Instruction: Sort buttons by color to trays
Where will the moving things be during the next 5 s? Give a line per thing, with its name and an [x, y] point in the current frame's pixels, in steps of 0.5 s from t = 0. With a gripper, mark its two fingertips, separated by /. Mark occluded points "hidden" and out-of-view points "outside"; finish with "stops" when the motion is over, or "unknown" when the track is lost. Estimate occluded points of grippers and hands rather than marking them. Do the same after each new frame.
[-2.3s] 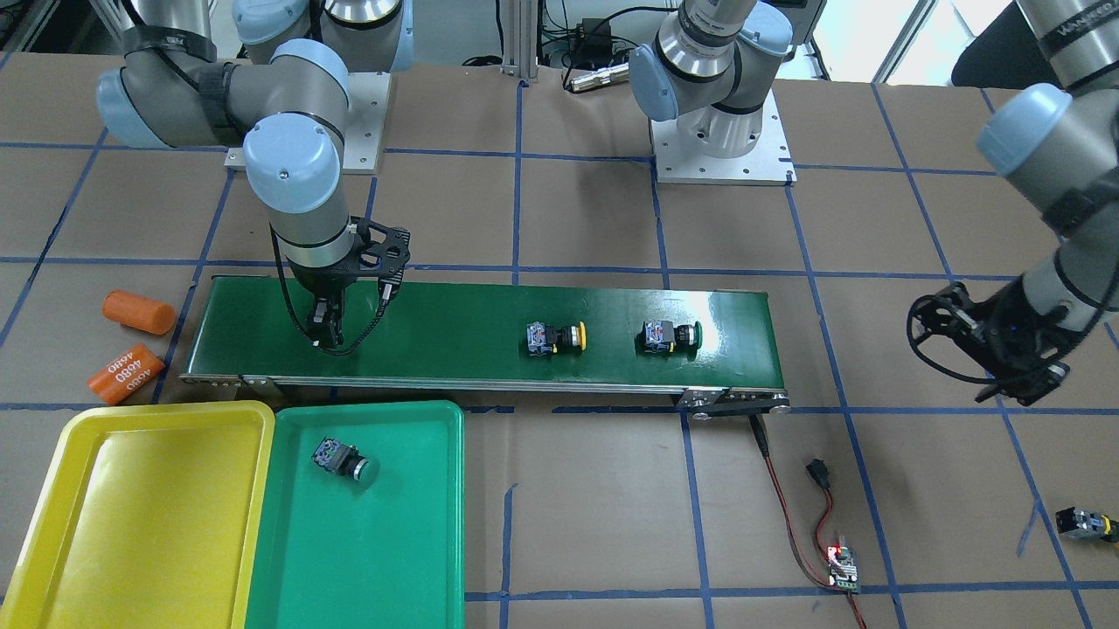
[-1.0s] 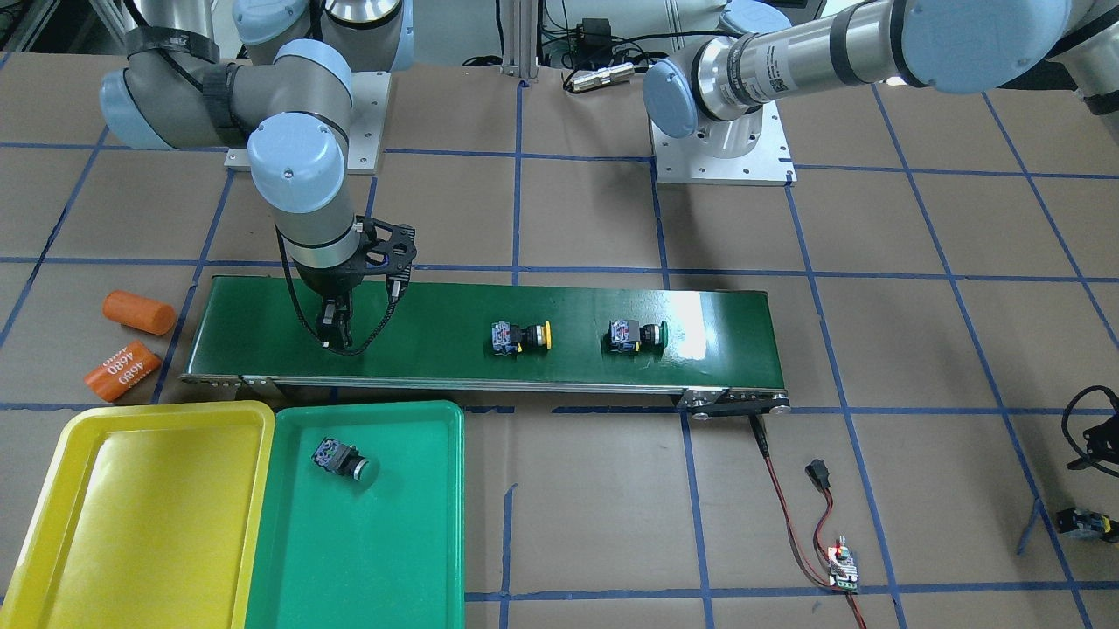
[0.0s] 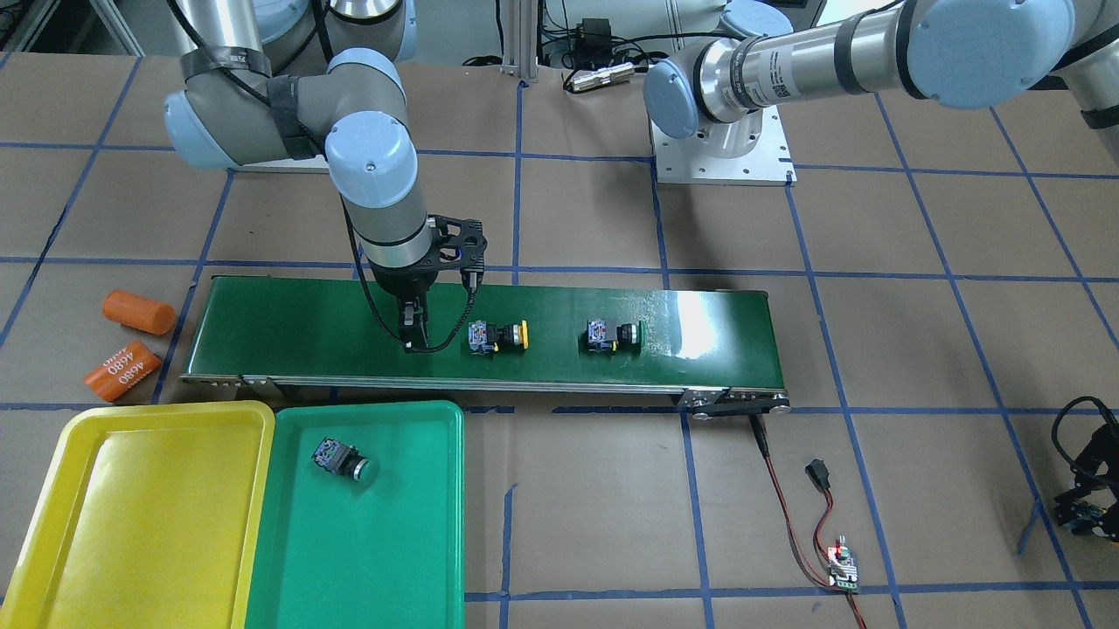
yellow-capped push button: [498, 337] [486, 337] [475, 338] [463, 343] [451, 352] [399, 375] [323, 408] [247, 441] [217, 454] stops
green-capped push button: [614, 335] [601, 335] [591, 334] [580, 334] [570, 334] [558, 334] [545, 334] [531, 334] [519, 333] [507, 332] [495, 332]
yellow-capped push button: [1088, 521] [1046, 468] [931, 415] [827, 372] [732, 335] [684, 321] [664, 321] [644, 321] [630, 321] [618, 321] [607, 321]
robot's left gripper: [1079, 536]/[1058, 496] [1039, 493]/[1025, 470] [898, 427]/[887, 404] [747, 356]/[737, 335] [674, 336]/[666, 316] [651, 344]/[638, 317] [654, 356]/[622, 304] [664, 352]/[607, 304] [727, 311]/[652, 286] [778, 243]/[695, 228] [782, 226]/[701, 214]
robot's right gripper: [419, 291]/[419, 346] [440, 299]/[442, 354] [445, 302]/[447, 355] [444, 322]/[447, 347] [429, 339]/[431, 363] [305, 403]/[303, 430] [192, 437]/[194, 467] [201, 400]/[206, 460] [280, 346]/[286, 404] [350, 305]/[351, 361] [386, 290]/[385, 345]

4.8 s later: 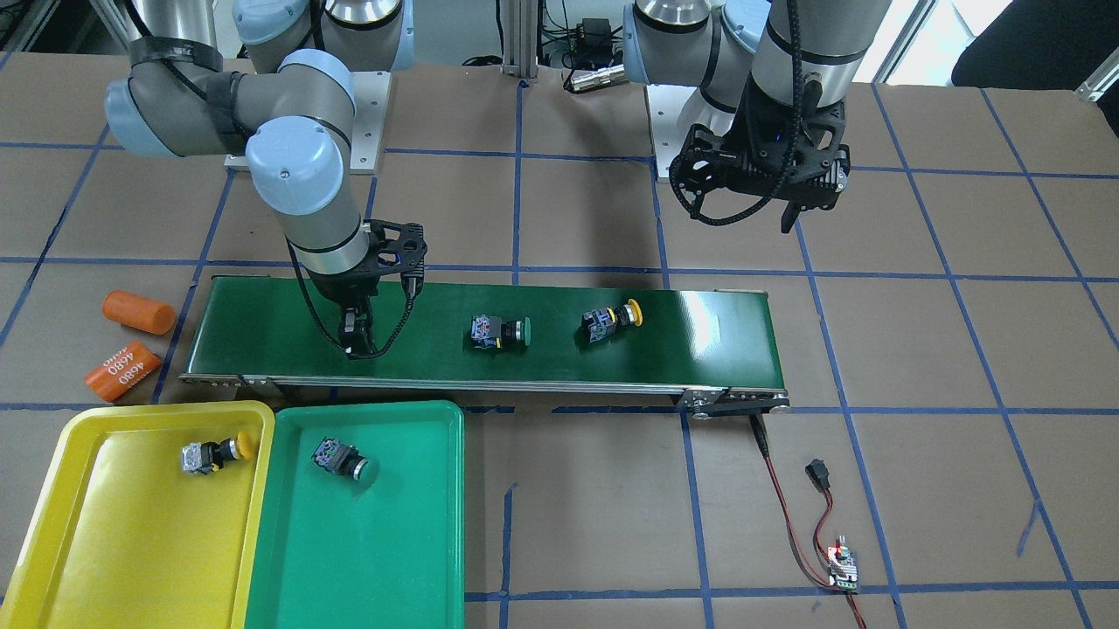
green-capped push button: [500, 332] [487, 332] [475, 332] [465, 331] [443, 352] [403, 402] [376, 439] [384, 440] [393, 441] stops
yellow-capped push button: [612, 321] [599, 320] [587, 320] [575, 320] [562, 319] [549, 319] [535, 318] [523, 318] [510, 318] [497, 318] [486, 317]
robot's left gripper: [779, 226]/[697, 213] [805, 237]/[724, 229] [816, 234]/[734, 227] [814, 250]/[737, 254] [825, 240]/[748, 248] [842, 253]/[768, 260] [840, 251]/[765, 254] [842, 246]/[765, 248] [853, 248]/[775, 252] [867, 240]/[786, 244] [876, 236]/[793, 240]
robot's right gripper: [372, 295]/[371, 351] [393, 287]/[392, 342] [415, 284]/[414, 338] [439, 297]/[438, 346] [436, 318]/[435, 341] [401, 381]/[398, 407] [360, 414]/[353, 449] [315, 368]/[308, 432] [284, 295]/[283, 348] [304, 285]/[302, 336] [318, 284]/[318, 336]

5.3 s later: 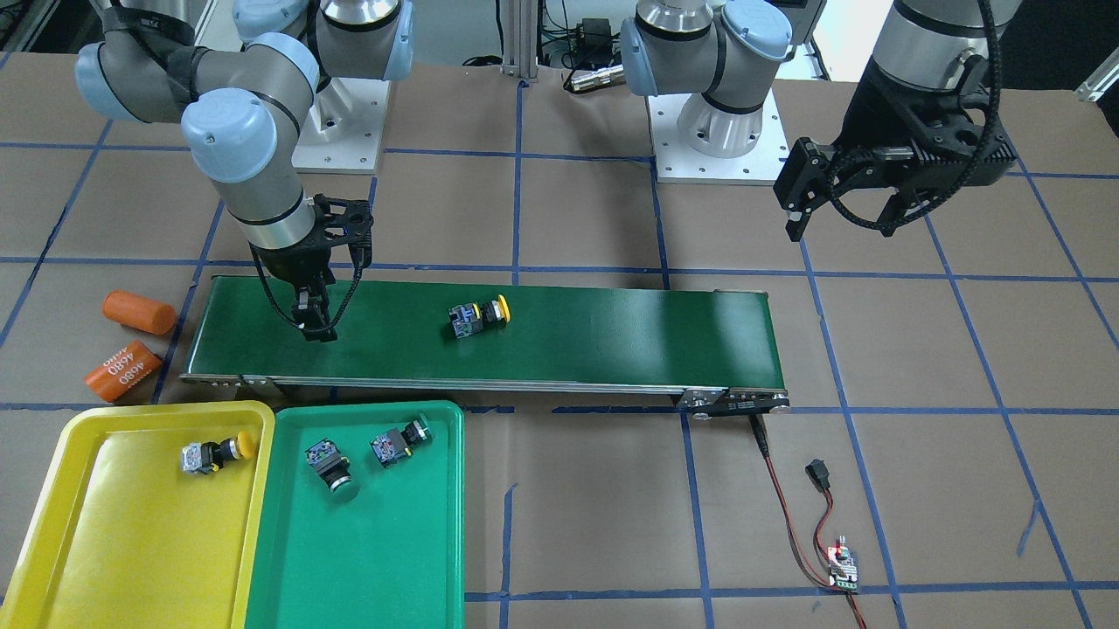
yellow-capped push button: [479, 316] [465, 316] [452, 316] [436, 321] [406, 346] [364, 377] [299, 423] [235, 468] [227, 474] stops
robot's left gripper: [877, 232]/[794, 235] [870, 232]/[789, 237] [864, 226]/[783, 230] [860, 233]/[779, 235] [861, 234]/[778, 235] [865, 241]/[781, 242] [864, 244]/[780, 245] [862, 245]/[778, 245] [860, 242]/[776, 241] [865, 250]/[780, 249] [865, 267]/[781, 266]
robot's right gripper: [333, 287]/[335, 339] [375, 301]/[378, 354] [409, 295]/[412, 348] [419, 296]/[423, 341] [417, 318]/[420, 336] [329, 390]/[330, 411] [210, 441]/[207, 475] [189, 427]/[182, 491] [175, 400]/[168, 469] [234, 337]/[219, 414] [322, 241]/[283, 312]

